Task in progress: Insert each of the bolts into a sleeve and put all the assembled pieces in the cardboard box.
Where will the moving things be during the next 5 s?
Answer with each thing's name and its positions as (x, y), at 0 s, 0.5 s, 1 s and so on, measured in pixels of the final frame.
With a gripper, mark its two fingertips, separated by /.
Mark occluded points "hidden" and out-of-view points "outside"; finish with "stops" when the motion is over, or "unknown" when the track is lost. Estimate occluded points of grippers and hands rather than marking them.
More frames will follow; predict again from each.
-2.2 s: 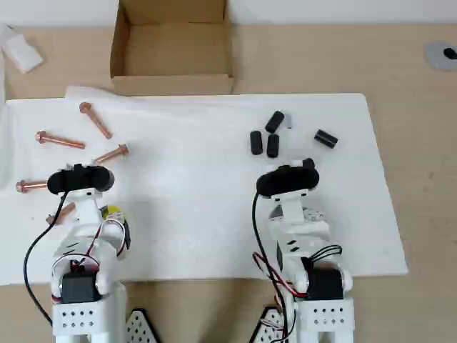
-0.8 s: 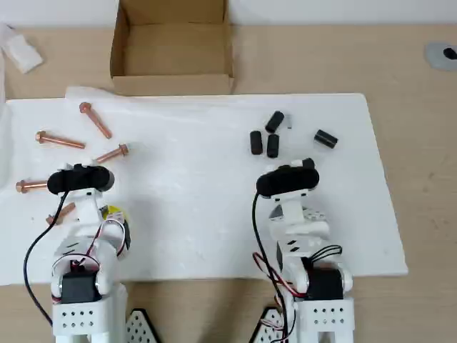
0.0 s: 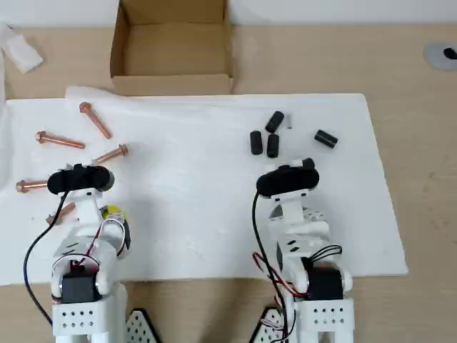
left gripper: (102, 209)/(109, 207) (86, 196)/(93, 194) (57, 155)/(70, 151) (60, 141)/(75, 136) (70, 135)/(86, 129) (80, 129)/(97, 121) (84, 126)/(98, 119) (87, 126)/(98, 119) (87, 129)/(96, 123) (87, 129)/(96, 125) (89, 120)/(98, 118)
right gripper: (281, 202)/(288, 200) (286, 209)/(293, 208) (300, 188)/(309, 187) (302, 173)/(312, 170) (300, 160)/(311, 156) (298, 146)/(310, 142) (298, 146)/(310, 142) (292, 146)/(304, 142) (277, 146)/(291, 142) (264, 146)/(279, 142) (255, 144)/(273, 142)

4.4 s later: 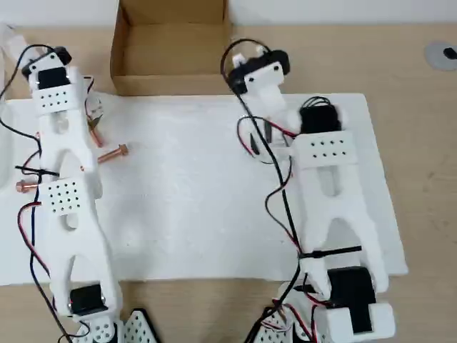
copper bolt: (92, 129) (94, 123) (95, 121) (98, 135) (100, 149) (94, 146) (86, 139) (77, 131) (87, 130) (120, 120) (118, 89)
black sleeve: (256, 142) (256, 142) (256, 142) (256, 143) (255, 143) (245, 124) (232, 101) (219, 78) (251, 82) (269, 109) (226, 144)
black sleeve: hidden hidden (273, 146) hidden hidden hidden hidden hidden hidden hidden (298, 149)
left gripper: (86, 131)/(95, 126) (89, 122)/(98, 119) (91, 117)/(100, 116) (93, 130)/(103, 129) (95, 142)/(105, 142) (89, 142)/(100, 141) (81, 138)/(94, 136) (72, 134)/(87, 131) (81, 131)/(96, 129) (114, 120)/(130, 119) (112, 89)/(129, 86)
right gripper: (266, 146)/(280, 142) (257, 145)/(274, 142) (250, 143)/(269, 141) (249, 143)/(267, 141) (249, 144)/(264, 141) (239, 126)/(253, 123) (226, 105)/(241, 101) (214, 84)/(228, 78) (244, 92)/(262, 86) (260, 116)/(278, 111) (218, 147)/(235, 141)

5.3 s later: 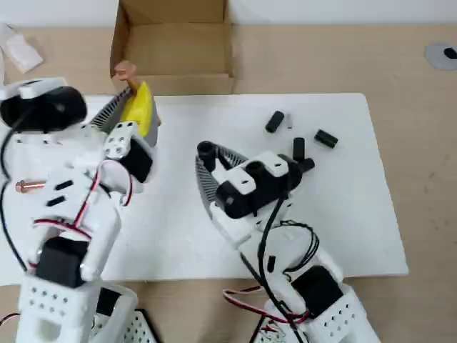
copper bolt: (139, 91) (169, 106) (176, 116) (177, 120) (178, 121) (180, 132) (184, 138) (187, 139) (187, 148) (198, 157) (216, 120)
black sleeve: (208, 155) (190, 172) (190, 174) (189, 174) (192, 170) (193, 170) (194, 170) (195, 171) (194, 171) (201, 167) (217, 126)
left gripper: (130, 87)/(144, 82) (160, 99)/(174, 96) (168, 106)/(183, 106) (169, 111)/(184, 111) (170, 113)/(185, 113) (172, 124)/(187, 124) (176, 130)/(190, 131) (178, 130)/(192, 132) (175, 140)/(191, 141) (170, 151)/(195, 152) (127, 146)/(143, 147)
right gripper: (199, 156)/(216, 146) (181, 174)/(198, 164) (182, 176)/(196, 162) (181, 177)/(195, 162) (185, 174)/(198, 159) (186, 173)/(199, 158) (187, 174)/(200, 159) (187, 175)/(200, 160) (187, 176)/(201, 160) (194, 172)/(208, 154) (207, 128)/(224, 117)

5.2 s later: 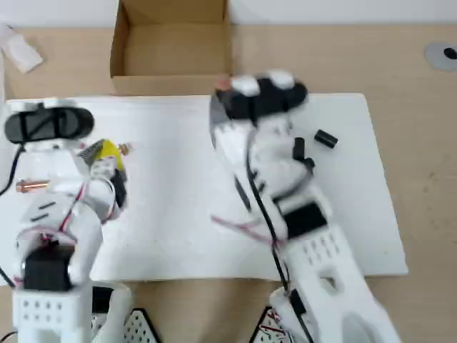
copper bolt: (225, 94) hidden hidden hidden hidden hidden hidden (204, 61) stops
copper bolt: hidden (60, 140) (60, 140) (60, 140) (60, 140) (60, 140) (60, 140) (60, 140) (59, 141) (51, 120) (64, 98)
black sleeve: (226, 100) hidden hidden hidden hidden hidden hidden hidden hidden hidden (207, 70)
left gripper: (100, 141)/(108, 140) (94, 152)/(102, 151) (82, 155)/(92, 153) (70, 157)/(82, 155) (59, 160)/(71, 156) (55, 156)/(66, 149) (52, 152)/(62, 142) (51, 148)/(59, 137) (51, 145)/(57, 137) (43, 120)/(51, 115) (58, 93)/(67, 90)
right gripper: (214, 99)/(233, 94) (191, 49)/(205, 44) (195, 54)/(209, 50) (199, 60)/(213, 56) (204, 66)/(216, 61) (202, 68)/(215, 63) (201, 70)/(214, 65) (201, 71)/(214, 66) (200, 71)/(216, 66) (207, 65)/(225, 61) (242, 66)/(260, 65)

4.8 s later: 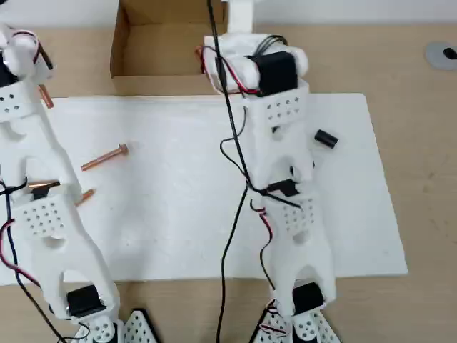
copper bolt: (41, 86) (99, 116) (101, 131) (101, 131) (101, 133) (101, 133) (101, 133) (101, 133) (101, 133) (101, 133) (110, 133)
black sleeve: (274, 121) (274, 121) (274, 121) (274, 121) (275, 122) (276, 123) (273, 121) (268, 119) hidden (276, 21) (281, 4)
left gripper: (34, 83)/(43, 79) (94, 109)/(104, 108) (96, 122)/(106, 121) (96, 122)/(106, 121) (96, 124)/(106, 123) (96, 124)/(106, 123) (96, 124)/(106, 123) (96, 124)/(106, 123) (96, 124)/(106, 123) (96, 124)/(106, 123) (104, 123)/(116, 122)
right gripper: (217, 56)/(236, 52) (278, 82)/(297, 85) (273, 104)/(293, 112) (271, 112)/(291, 120) (272, 115)/(292, 125) (270, 117)/(290, 126) (267, 117)/(285, 125) (262, 116)/(275, 121) (261, 102)/(273, 106) (268, 31)/(283, 30) (272, 11)/(291, 8)

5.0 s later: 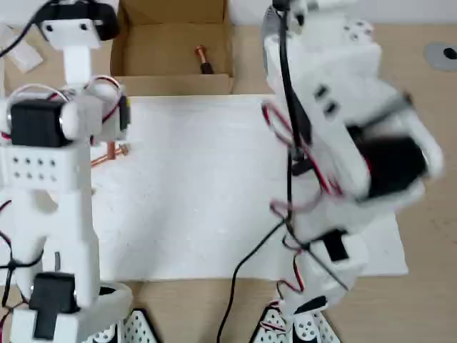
copper bolt: (110, 133) (100, 119) (96, 109) (123, 88) (176, 92) (182, 101) (193, 111) (193, 115) (192, 114) (190, 107) (188, 101)
black sleeve: (281, 4) (275, 48) (263, 96) (237, 141) (222, 159) (208, 168) (202, 167) (201, 164) (200, 162) (200, 156) (200, 151)
left gripper: (104, 123)/(116, 122) (91, 108)/(106, 106) (84, 97)/(102, 95) (112, 75)/(129, 72) (165, 77)/(180, 73) (170, 84)/(186, 80) (181, 95)/(197, 90) (181, 99)/(196, 94) (180, 98)/(196, 94) (176, 93)/(193, 89) (172, 89)/(191, 85)
right gripper: (272, 11)/(291, 8) (266, 63)/(287, 58) (255, 115)/(274, 109) (230, 158)/(249, 149) (215, 176)/(233, 164) (202, 185)/(220, 174) (197, 183)/(213, 172) (196, 181)/(212, 170) (195, 180)/(211, 168) (195, 173)/(211, 161) (194, 168)/(211, 156)

